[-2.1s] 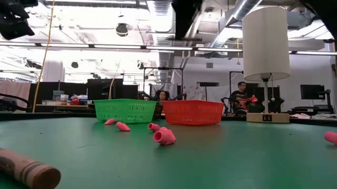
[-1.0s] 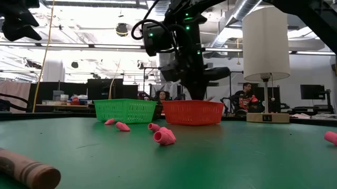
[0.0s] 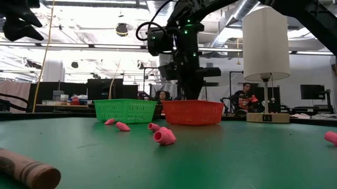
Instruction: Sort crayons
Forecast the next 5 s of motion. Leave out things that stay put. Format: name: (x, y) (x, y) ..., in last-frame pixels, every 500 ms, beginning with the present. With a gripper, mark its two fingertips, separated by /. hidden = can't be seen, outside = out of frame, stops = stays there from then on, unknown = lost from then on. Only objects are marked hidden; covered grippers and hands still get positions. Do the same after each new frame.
brown crayon: (22, 169) (22, 169) (22, 169) (22, 169) (22, 169) (22, 169) (22, 169) (46, 162) (70, 154) (99, 131) (136, 84)
robot's left gripper: (42, 38)/(40, 26) (43, 38)/(41, 26) (42, 40)/(40, 29) (40, 40)/(37, 29) (28, 39)/(23, 25) stops
robot's right gripper: (195, 106)/(194, 106) (197, 106)/(194, 106) (201, 85)/(198, 86) outside outside outside/(83, 8) (5, 86)/(82, 110) (23, 148)/(96, 149) (117, 165)/(143, 159) (131, 158)/(132, 157) (126, 88)/(126, 88)

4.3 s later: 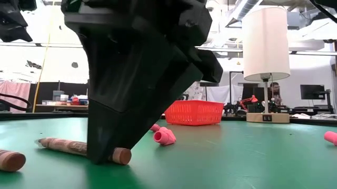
brown crayon: (84, 150) (121, 103) (158, 56) (180, 49) (195, 76) (207, 100) hidden hidden hidden hidden hidden
robot's left gripper: (29, 39)/(25, 25) (30, 39)/(25, 25) (29, 39)/(24, 25) (29, 39)/(23, 25) (28, 42)/(23, 29) (36, 42)/(33, 30) stops
robot's right gripper: (127, 161)/(139, 158) (125, 137)/(125, 137) (164, 43)/(164, 43) (184, 45)/(184, 45) (207, 79)/(207, 79) (206, 99)/(206, 99) (208, 103)/(207, 102) (209, 97)/(206, 96) (132, 28)/(136, 35) outside/(72, 3) outside/(21, 91)

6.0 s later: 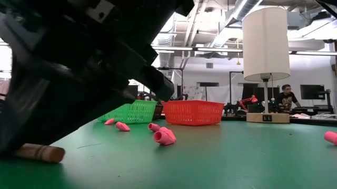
brown crayon: (26, 151) (53, 124) (102, 94) (166, 61) hidden hidden hidden hidden hidden hidden hidden
robot's left gripper: (37, 42)/(35, 30) (37, 42)/(35, 30) (37, 42)/(35, 30) (38, 42)/(35, 30) (38, 42)/(34, 30) (43, 41)/(41, 30) (45, 40)/(44, 30) (44, 40)/(43, 30) (44, 40)/(43, 30) (44, 40)/(42, 30) (42, 41)/(40, 30)
robot's right gripper: (47, 170)/(61, 167) (63, 153)/(64, 153) (113, 65)/(113, 65) (181, 42)/(181, 42) (201, 63)/(201, 63) (196, 95)/(196, 95) (201, 109)/(200, 109) (201, 107)/(198, 105) (171, 58)/(172, 60) outside outside

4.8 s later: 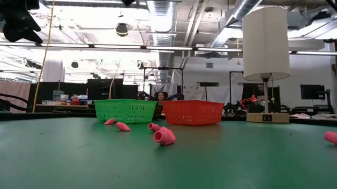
brown crayon: hidden hidden hidden hidden hidden (99, 108) (157, 44) (187, 40) (195, 63) (196, 93) (203, 104)
robot's right gripper: outside outside outside outside outside (110, 113)/(110, 113) (156, 36)/(156, 36) (194, 43)/(194, 43) (196, 61)/(196, 61) (198, 92)/(198, 92) (202, 105)/(201, 105)

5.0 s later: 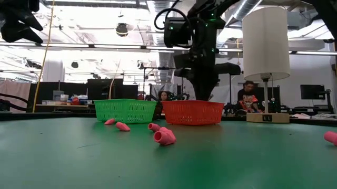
robot's left gripper: (42, 41)/(41, 29) (42, 41)/(41, 29) (42, 41)/(41, 29) (43, 39)/(43, 26) (54, 15)/outside outside outside outside outside outside outside
robot's right gripper: (202, 105)/(201, 105) (204, 105)/(199, 105) (201, 91)/(195, 91) (193, 69)/(190, 70) (193, 19)/(192, 24) outside outside outside outside outside outside/(265, 12)

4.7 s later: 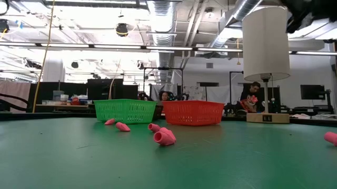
robot's right gripper: outside (274, 5)/(265, 18) (277, 22)/(268, 31) (270, 44)/(264, 50) (270, 46)/(264, 52) stops

